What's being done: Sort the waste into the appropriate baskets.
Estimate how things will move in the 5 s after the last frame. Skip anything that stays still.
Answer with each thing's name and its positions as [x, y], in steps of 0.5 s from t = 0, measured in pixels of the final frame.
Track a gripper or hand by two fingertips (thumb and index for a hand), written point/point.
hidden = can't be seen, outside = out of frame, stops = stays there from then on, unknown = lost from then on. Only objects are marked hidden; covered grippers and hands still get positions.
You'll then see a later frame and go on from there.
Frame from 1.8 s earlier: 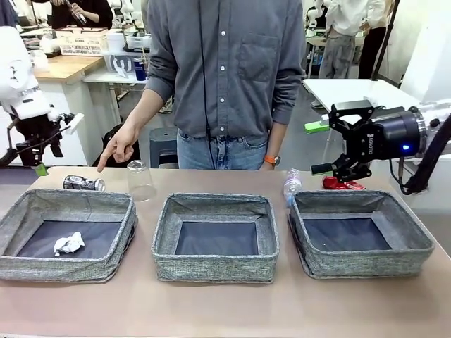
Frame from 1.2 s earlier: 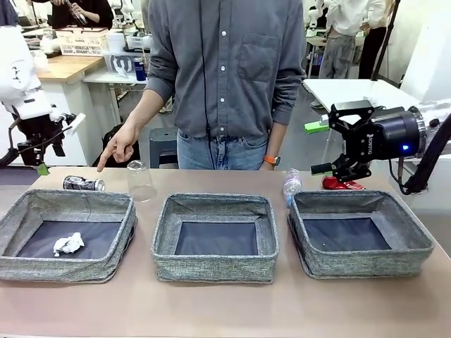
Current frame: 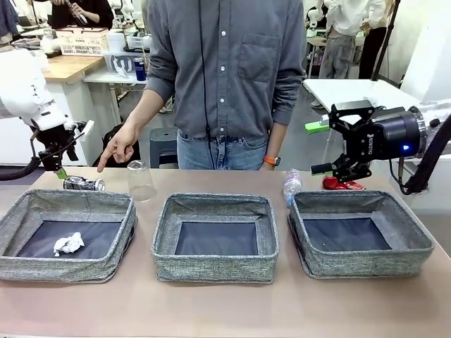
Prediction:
black drink can: [84, 184] [84, 184] [84, 184] [84, 184] [84, 184] [85, 184] [88, 183] [89, 183] [89, 183] [71, 168] [53, 153]
hand on the left: [119, 158]/[99, 172] [119, 158]/[99, 172] [120, 158]/[99, 172] [120, 158]/[100, 172] [120, 158]/[100, 172] [122, 159]/[102, 173] [124, 159]/[103, 174] [126, 160]/[106, 175] [134, 161]/[116, 175] [144, 166]/[130, 179] [155, 172]/[144, 183]
hand on the right: [256, 180]/[261, 189] [256, 180]/[261, 189] [256, 180]/[261, 189] [256, 180]/[261, 189] [256, 180]/[261, 189] [256, 180]/[261, 189] [256, 180]/[261, 189] [256, 180]/[261, 189] [256, 180]/[260, 189] [250, 178]/[254, 188] [244, 177]/[248, 187]
robot's left gripper: [61, 178]/[74, 162] [65, 176]/[77, 159] [65, 185]/[78, 169] [68, 186]/[82, 171] [71, 188]/[84, 173] [75, 190]/[89, 175] [79, 190]/[89, 180] [81, 190]/[89, 182] [81, 190]/[89, 182] [66, 179]/[76, 171] [26, 149]/[43, 140]

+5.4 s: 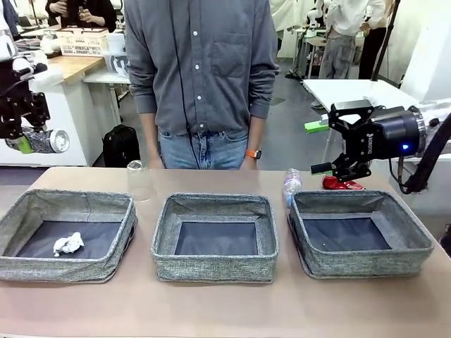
black drink can: [38, 141] [126, 141] [169, 140] [196, 137] [217, 130] [221, 125] [222, 102] [222, 79] [223, 69] [224, 63] [225, 61]
hand on the left: [163, 176]/[155, 186] [158, 175]/[151, 185] [163, 175]/[156, 185] [170, 175]/[163, 185] [175, 175]/[169, 186] stops
hand on the right: [239, 176]/[243, 186] [237, 176]/[241, 186] [242, 176]/[247, 186] [249, 177]/[253, 187] [253, 177]/[257, 187] stops
robot's left gripper: [27, 152]/[44, 143] [112, 157]/[119, 151] [191, 154]/[188, 148] [189, 152]/[186, 146] [229, 144]/[218, 138] [232, 134]/[210, 128] [218, 97]/[192, 91] [237, 89]/[210, 87] [237, 92]/[210, 89] [252, 65]/[218, 71] [249, 75]/[216, 80]

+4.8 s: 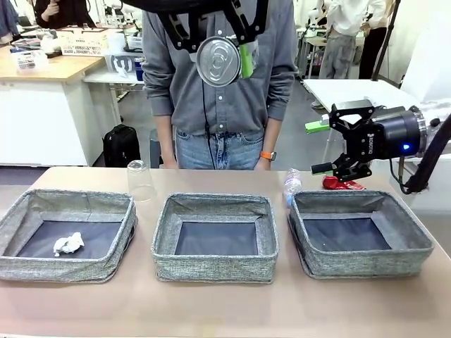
black drink can: [225, 60] [224, 62] [225, 62] [225, 64] [226, 65] [241, 101] [271, 141] [304, 170] [338, 199] [330, 239] [347, 240]
hand on the right: [253, 177]/[257, 187] [253, 177]/[257, 187] [246, 167]/[251, 173] [271, 168]/[286, 177] [296, 169]/[320, 181] [307, 168]/[334, 182] [306, 167]/[334, 182] [306, 167]/[334, 182] [306, 167]/[333, 182] [306, 165]/[332, 179] [302, 161]/[326, 173]
robot's left gripper: [250, 72]/[217, 77] [249, 75]/[216, 80] [249, 75]/[216, 80] [249, 75]/[216, 80] [249, 75]/[216, 80] [263, 105]/[232, 107] [307, 173]/[282, 172] [329, 207]/[309, 203] [355, 206]/[330, 198] [359, 199]/[326, 190] [362, 194]/[325, 184]
robot's right gripper: [311, 169]/[305, 130] [311, 169]/[305, 130] [311, 169]/[305, 130] [311, 169]/[305, 130] [311, 169]/[305, 130] [347, 174]/[339, 137] outside outside outside stops

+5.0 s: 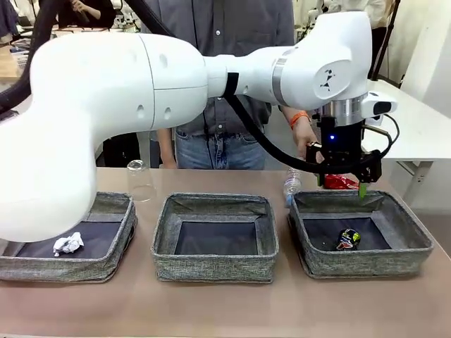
hand on the left: [177, 175]/[171, 186] [173, 175]/[167, 186] [165, 175]/[158, 186] [159, 175]/[152, 186] [160, 175]/[153, 186] [170, 175]/[163, 186] [174, 175]/[168, 186] stops
hand on the right: [302, 161]/[326, 173] [259, 166]/[266, 173] [252, 174]/[255, 183] [245, 174]/[249, 184] [244, 175]/[248, 184] [250, 176]/[254, 186] [253, 161]/[256, 170] [255, 142]/[258, 151] [258, 141]/[267, 151] [260, 143]/[278, 156] [262, 145]/[288, 161]
robot's left gripper: [362, 194]/[325, 184] [363, 136]/[317, 136] [299, 47]/[247, 69] [161, 51]/[132, 93] [89, 72]/[87, 120] [97, 70]/[91, 117] stops
robot's right gripper: outside outside [368, 156]/[370, 118] [309, 131]/[313, 86] [322, 120]/[329, 69] [317, 123]/[323, 73] [317, 123]/[323, 73] [317, 123]/[323, 73] [317, 123]/[323, 73] [317, 123]/[323, 73] [319, 149]/[308, 112]

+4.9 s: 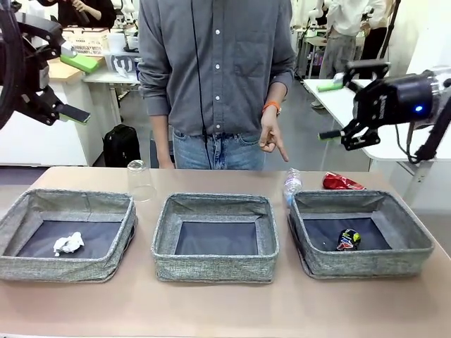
clear plastic bottle with blue cap: [292, 187] [292, 187] [292, 187] [292, 187] [292, 187] [292, 187] [292, 187] [292, 187] [293, 187] [296, 183] [309, 169]
hand on the right: [261, 145]/[288, 161] [262, 145]/[289, 161] [262, 145]/[288, 161] [261, 145]/[287, 161] [261, 146]/[286, 162] [261, 146]/[286, 162] [261, 146]/[285, 162] [260, 145]/[285, 163] [260, 145]/[284, 163] [259, 146]/[283, 163] [258, 151]/[277, 166]
robot's right gripper: [318, 137]/[315, 94] [332, 167]/[305, 153] [336, 167]/[308, 156] [324, 174]/[297, 169] [310, 187]/[284, 183] [310, 185]/[285, 178] [310, 186]/[286, 179] [306, 188]/[282, 182] [300, 189]/[285, 185] [297, 185]/[289, 183] [308, 163]/[302, 161]

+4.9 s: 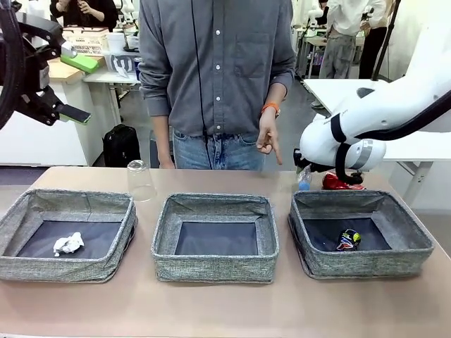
clear plastic bottle with blue cap: [304, 173] [327, 155] [337, 159] [335, 153] [304, 119] [267, 80] [230, 41] [230, 43] [229, 46] stops
hand on the left: [175, 175]/[168, 186] [165, 175]/[158, 186] [156, 175]/[150, 186] [155, 175]/[149, 186] [165, 176]/[159, 186] [178, 176]/[171, 186] [190, 176]/[184, 187] [185, 176]/[179, 186] [180, 175]/[173, 186] stops
hand on the right: [259, 147]/[280, 164] [255, 166]/[261, 176] [246, 173]/[250, 182] [246, 173]/[249, 183] [253, 174]/[257, 184] [262, 175]/[266, 185] [271, 177]/[275, 187] [263, 172]/[265, 180] [254, 168]/[256, 174] [242, 164]/[248, 174] [229, 161]/[240, 178]
robot's right gripper: [306, 171]/[300, 169] [324, 150]/[317, 148] [338, 164]/[329, 162] [341, 164]/[331, 163] [277, 103]/[266, 103] [235, 74]/[222, 74] [238, 54]/[224, 53] [236, 59]/[223, 59] stops

